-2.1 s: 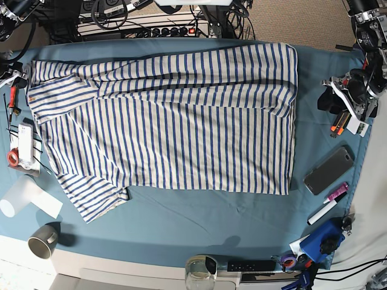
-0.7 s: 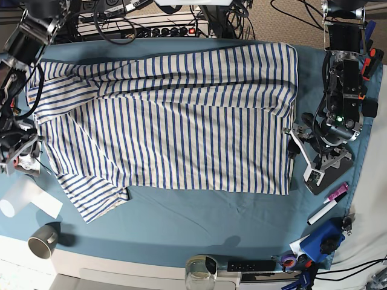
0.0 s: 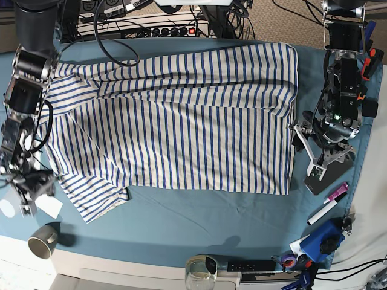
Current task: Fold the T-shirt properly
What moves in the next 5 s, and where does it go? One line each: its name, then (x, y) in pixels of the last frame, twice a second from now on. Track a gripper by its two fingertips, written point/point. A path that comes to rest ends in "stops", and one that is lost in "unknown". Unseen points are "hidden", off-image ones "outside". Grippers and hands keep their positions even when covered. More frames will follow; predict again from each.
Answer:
robot's left gripper: (320, 161)/(299, 153) (320, 160)/(299, 152) (320, 160)/(299, 152) (320, 159)/(299, 151) (320, 158)/(299, 151) (320, 158)/(299, 151) (320, 159)/(299, 151) (320, 159)/(299, 151) (319, 161)/(298, 154) (312, 183)/(291, 179) (289, 187)/(269, 185)
robot's right gripper: (54, 185)/(43, 186) (47, 187)/(32, 186) (63, 183)/(48, 181) (64, 184)/(48, 183) (60, 164)/(46, 162) (68, 166)/(58, 165) (58, 163)/(57, 163) (42, 182)/(42, 182) (46, 172)/(45, 172) (45, 168)/(45, 168) (45, 168)/(45, 168)

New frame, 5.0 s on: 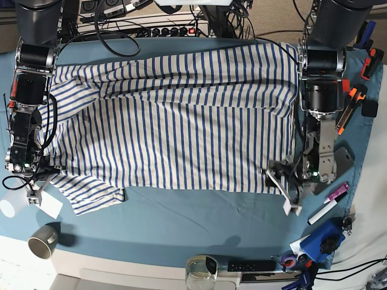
blue and white striped T-shirt: (163, 126) (163, 126) (163, 126) (162, 125) (162, 124) (162, 120) (160, 117) (159, 112) stops
robot's left gripper: (287, 185)/(267, 183) (287, 185)/(272, 183) (276, 179)/(276, 179) (274, 190)/(273, 190) (288, 181)/(287, 181) (292, 175)/(291, 175) (291, 147)/(290, 147) (305, 134)/(304, 134) (303, 137)/(302, 137) stops
robot's right gripper: (45, 168)/(45, 168) (45, 168)/(45, 168) (45, 171)/(45, 171) (40, 182)/(40, 182) (31, 175)/(30, 175) (31, 158)/(30, 158) (25, 148)/(25, 148) (7, 140)/(7, 140) (8, 134)/(8, 134) (20, 175)/(11, 174) (34, 183)/(25, 181)

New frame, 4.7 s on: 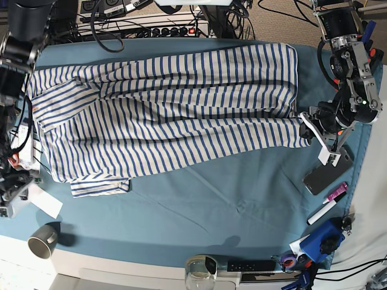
robot's right gripper: (27, 189)/(18, 189) (55, 182)/(46, 181) (68, 160)/(65, 160) (63, 153)/(60, 152) (50, 184)/(43, 183) (55, 169)/(46, 168) (67, 169)/(57, 168) (62, 171)/(62, 171) (63, 174)/(63, 174) (56, 174)/(56, 174) (59, 177)/(48, 176)

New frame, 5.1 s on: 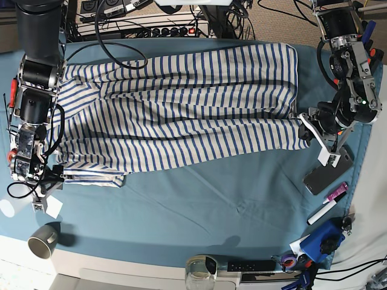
robot's right gripper: (60, 176)/(48, 175) (73, 168)/(62, 167) (75, 169)/(74, 169) (64, 182)/(63, 182) (52, 190)/(51, 189) (46, 161)/(45, 161) (55, 154)/(47, 154) (44, 182)/(36, 182) (66, 161)/(58, 161) (65, 163)/(64, 163) (56, 167)/(55, 167)

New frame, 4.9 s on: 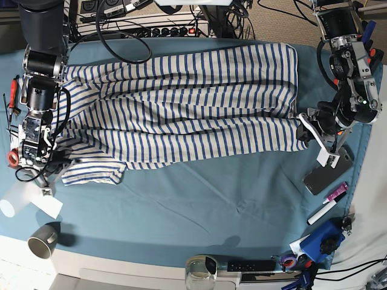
blue and white striped T-shirt: (161, 108) (160, 108) (160, 108) (158, 105) (159, 99) (160, 96) stops
robot's left gripper: (299, 141)/(298, 140) (299, 141)/(298, 140) (299, 140)/(298, 140) (297, 122)/(297, 122) (296, 115)/(295, 115) (295, 95)/(294, 94) (300, 84)/(299, 84) (309, 88)/(292, 81) (314, 96)/(294, 88) (309, 92)/(287, 87) (295, 78)/(275, 75)
robot's right gripper: (63, 164)/(63, 164) (49, 173)/(48, 173) (50, 170)/(49, 170) (46, 160)/(45, 160) (11, 145)/(11, 145) (16, 114)/(16, 114) (16, 102)/(16, 102) (24, 98)/(24, 98) (27, 108)/(22, 107) stops

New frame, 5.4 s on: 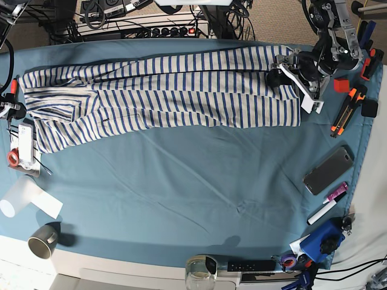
blue and white striped T-shirt: (160, 95) (159, 94) (154, 95) (133, 98) (114, 99) (108, 99) (106, 99) stops
robot's left gripper: (287, 85)/(269, 84) (271, 77)/(269, 77) (268, 96)/(265, 95) (191, 82)/(189, 79) (138, 89)/(136, 86) (126, 99)/(124, 96) (110, 85)/(109, 82) (111, 99)/(104, 83) (156, 128)/(144, 117) (185, 113)/(169, 104) (193, 101)/(177, 93)

